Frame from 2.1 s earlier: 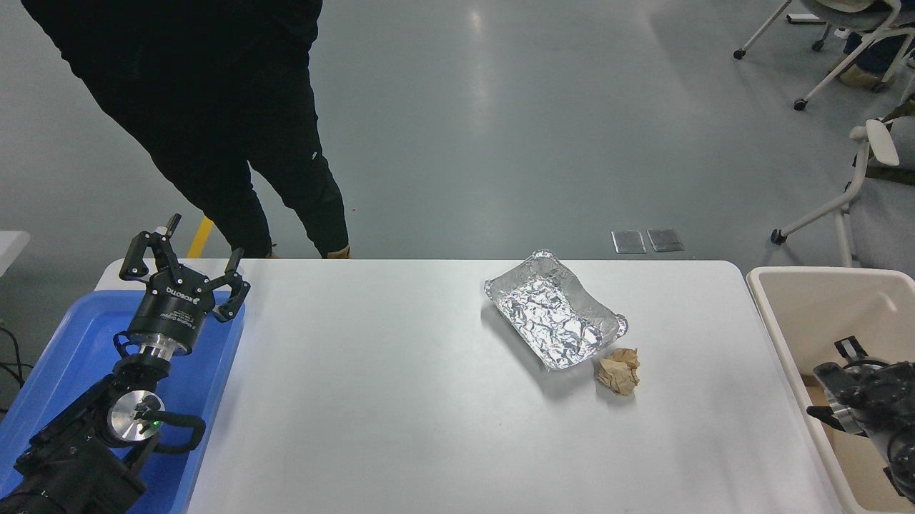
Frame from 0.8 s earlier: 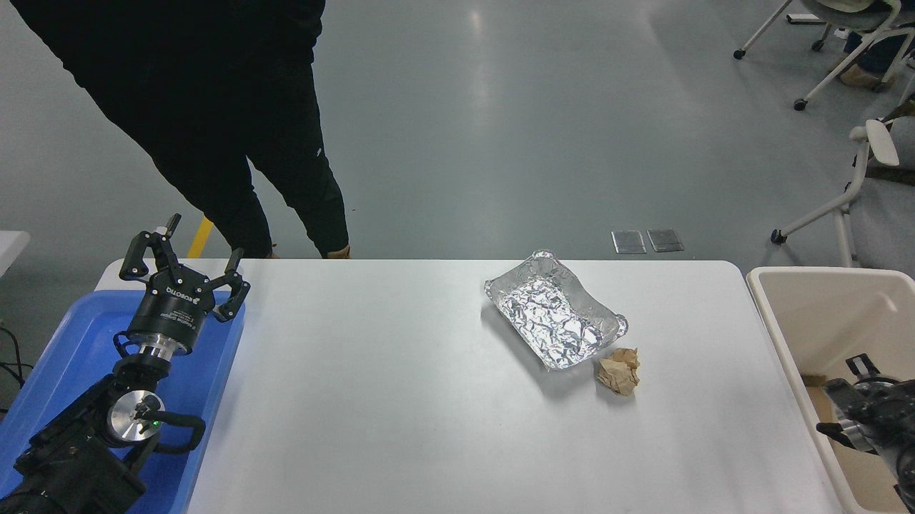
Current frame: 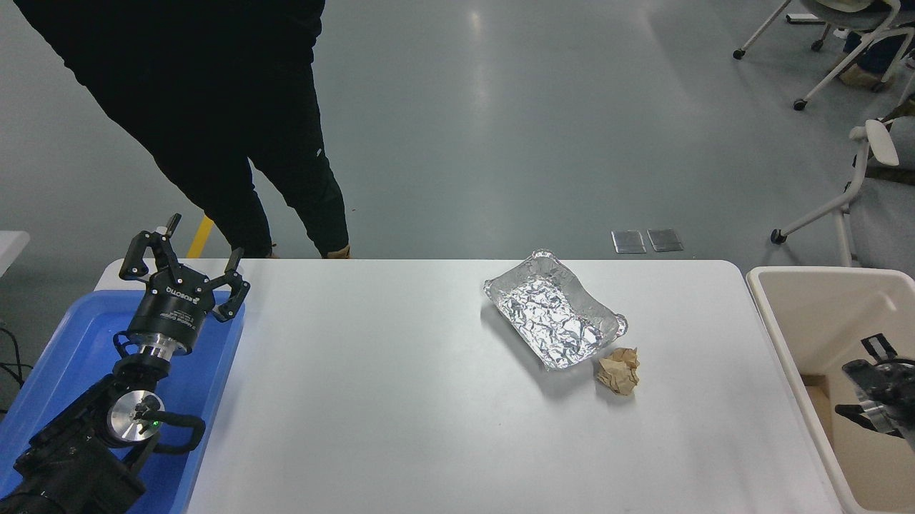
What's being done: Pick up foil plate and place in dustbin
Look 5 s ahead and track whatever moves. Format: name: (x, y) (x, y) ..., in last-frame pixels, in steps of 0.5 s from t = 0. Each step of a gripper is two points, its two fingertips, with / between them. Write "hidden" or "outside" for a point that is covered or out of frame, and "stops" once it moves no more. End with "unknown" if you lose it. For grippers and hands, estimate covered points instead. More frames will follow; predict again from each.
robot's right gripper: (888, 353)/outside outside (887, 204)/outside (777, 146)/(829, 192) (689, 204)/(760, 236) (652, 226)/(730, 248) (642, 260)/(713, 285) (627, 307)/(682, 344) (605, 322)/(650, 361) (581, 318)/(618, 361) (574, 331)/(603, 371)

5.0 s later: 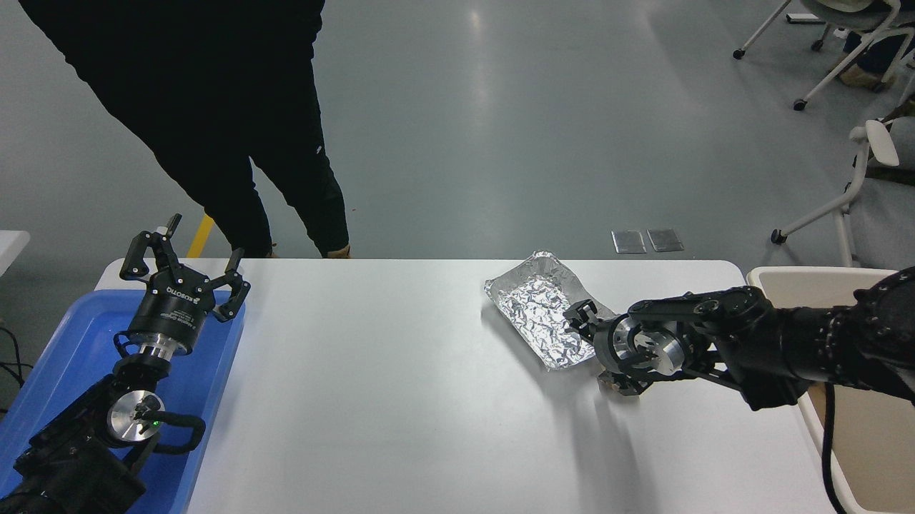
foil tray: (553, 311) (550, 312) (546, 312) (556, 288) (614, 217) (667, 147) (708, 140) (809, 171) (900, 244) (900, 320) (892, 357)
robot's right gripper: (574, 332)/(601, 371) (580, 350)/(590, 365) (584, 364)/(584, 364) (595, 340)/(595, 340) (663, 268)/(663, 268) (725, 200)/(725, 200) (751, 194)/(751, 194) (889, 223)/(889, 223) outside outside outside

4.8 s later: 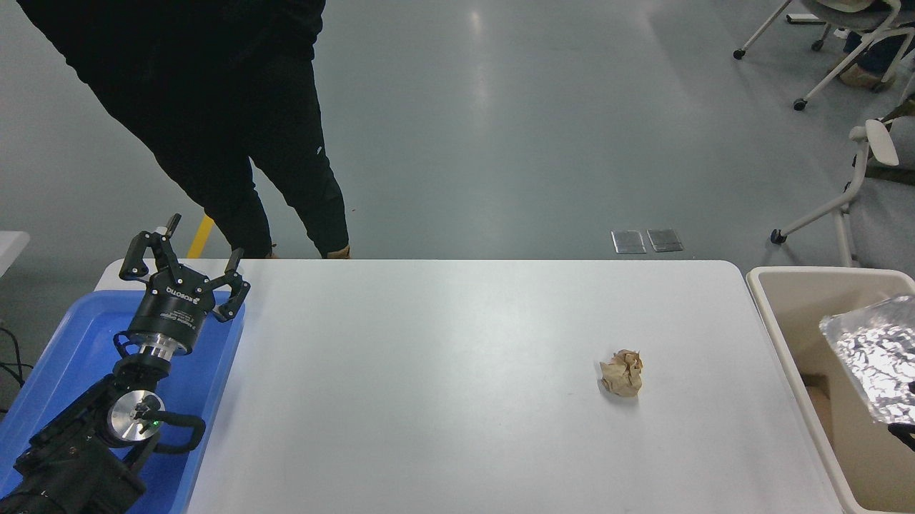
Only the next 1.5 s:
robot's right gripper: outside outside (820, 165)/(866, 215) (674, 204)/(742, 234)

